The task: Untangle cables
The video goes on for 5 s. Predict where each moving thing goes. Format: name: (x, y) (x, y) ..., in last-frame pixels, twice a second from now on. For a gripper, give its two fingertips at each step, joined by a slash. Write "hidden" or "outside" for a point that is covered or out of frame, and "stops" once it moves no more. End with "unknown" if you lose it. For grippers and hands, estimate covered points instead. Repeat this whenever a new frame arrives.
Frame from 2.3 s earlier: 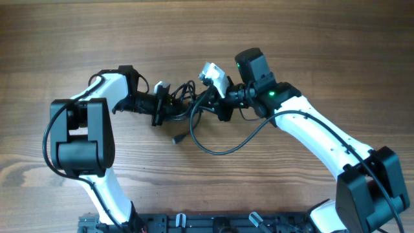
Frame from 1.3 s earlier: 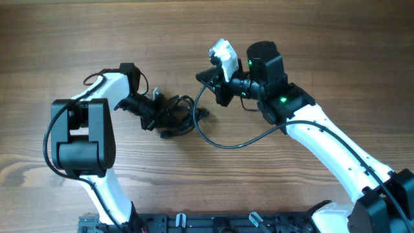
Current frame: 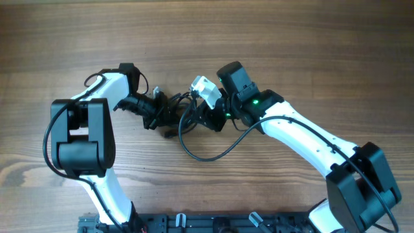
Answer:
tangled black cable bundle: (182, 115) (182, 115) (182, 115) (183, 114) (184, 111) (185, 109) (187, 113) (187, 110) (187, 107) (186, 102) (184, 92)
robot's left gripper: (181, 122)/(182, 121) (181, 122)/(182, 121) (181, 123)/(182, 122) (182, 122)/(183, 121) (185, 119)/(186, 118) (185, 118)/(186, 117) (188, 118)/(188, 117) (181, 122)/(182, 121) (184, 115)/(184, 115) (187, 107)/(187, 106) (187, 97)/(187, 97)
robot's right gripper: (192, 118)/(197, 111) (196, 120)/(202, 112) (196, 114)/(200, 108) (198, 116)/(202, 111) (197, 116)/(201, 112) (200, 111)/(200, 110) (200, 101)/(201, 101) (207, 88)/(207, 88) (201, 117)/(219, 118) (198, 97)/(211, 108) (204, 80)/(213, 92)

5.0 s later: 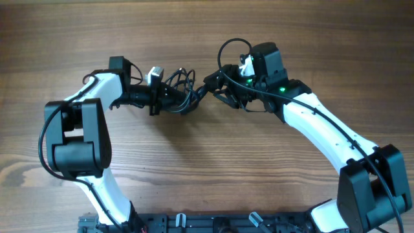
tangled black cable bundle: (184, 93) (186, 91) (185, 89) (193, 94) (207, 103) (208, 100) (200, 104) stops
robot's left gripper: (186, 97)/(186, 97) (189, 97)/(189, 96) (189, 94)/(189, 93) (184, 104)/(190, 90) (181, 94)/(188, 83) (169, 85)/(176, 78) (199, 90)/(203, 87) (198, 94)/(202, 90) (199, 100)/(203, 97) (199, 102)/(204, 97) (195, 102)/(200, 98)
robot's right gripper: (205, 80)/(214, 92) (205, 79)/(212, 91) (200, 89)/(202, 92) (207, 85)/(208, 85) (219, 99)/(220, 100) (220, 87)/(221, 87) (209, 91)/(210, 92) stops

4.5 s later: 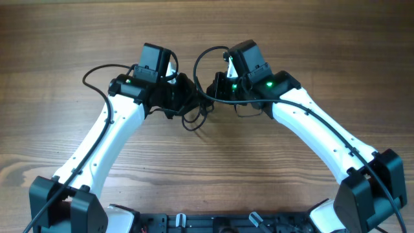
tangled black cable bundle: (198, 107) (197, 106) (197, 106) (197, 106) (198, 106) (197, 98) (193, 95) (183, 91) (210, 98) (202, 98) (201, 101)
robot's left gripper: (199, 103)/(204, 98) (195, 102)/(200, 97) (198, 101)/(202, 96) (198, 101)/(201, 97) (202, 101)/(204, 99) (205, 96)/(205, 96) (196, 83)/(196, 83) (181, 78)/(181, 78) (162, 71)/(162, 71) (178, 91)/(182, 81) (190, 90)/(195, 81)
robot's right gripper: (209, 91)/(210, 91) (209, 90)/(210, 91) (209, 90)/(210, 91) (209, 90)/(210, 91) (210, 90)/(211, 90) (211, 89)/(211, 89) (206, 86)/(207, 86) (203, 83)/(204, 84) (227, 87)/(228, 87) (218, 86)/(219, 87) (211, 91)/(212, 91)

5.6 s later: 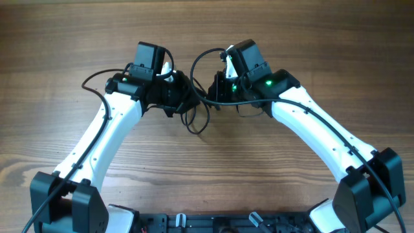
robot's left gripper: (199, 101)/(204, 95) (194, 100)/(199, 94) (193, 102)/(199, 95) (199, 104)/(204, 98) (200, 102)/(205, 96) (205, 93)/(208, 88) (210, 92)/(213, 88) (208, 95)/(211, 91) (198, 100)/(202, 95) (197, 97)/(197, 97) (195, 102)/(198, 98)

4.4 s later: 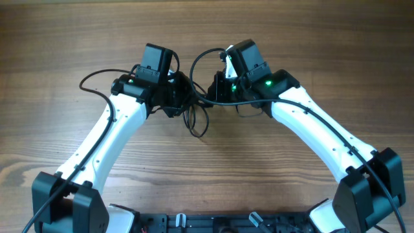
robot's left gripper: (196, 98)/(198, 97) (196, 100)/(197, 98) (200, 102)/(203, 97) (201, 101)/(205, 95) (203, 104)/(208, 98) (198, 105)/(203, 99) (193, 104)/(198, 98) (198, 104)/(202, 99) (195, 105)/(199, 99) (196, 104)/(201, 98) (197, 102)/(201, 97)

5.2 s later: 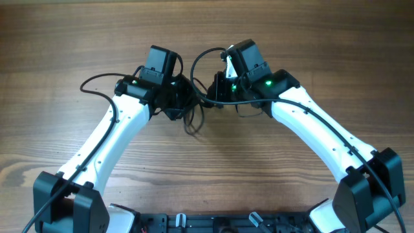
tangled black cable bundle: (197, 106) (193, 100) (185, 99) (181, 101) (189, 107) (194, 106) stops
robot's left gripper: (197, 101)/(197, 100) (195, 90)/(195, 89) (173, 80)/(173, 79) (153, 75)/(153, 75) (134, 70)/(134, 70) (153, 94)/(156, 85) (181, 107)/(190, 94) (194, 114)/(202, 102) (197, 107)/(202, 99) (197, 107)/(202, 98) (200, 96)/(200, 96)
robot's right gripper: (210, 91)/(211, 91) (209, 90)/(210, 90) (203, 89)/(204, 89) (200, 89)/(201, 89) (214, 92)/(215, 92) (214, 89)/(215, 89) stops

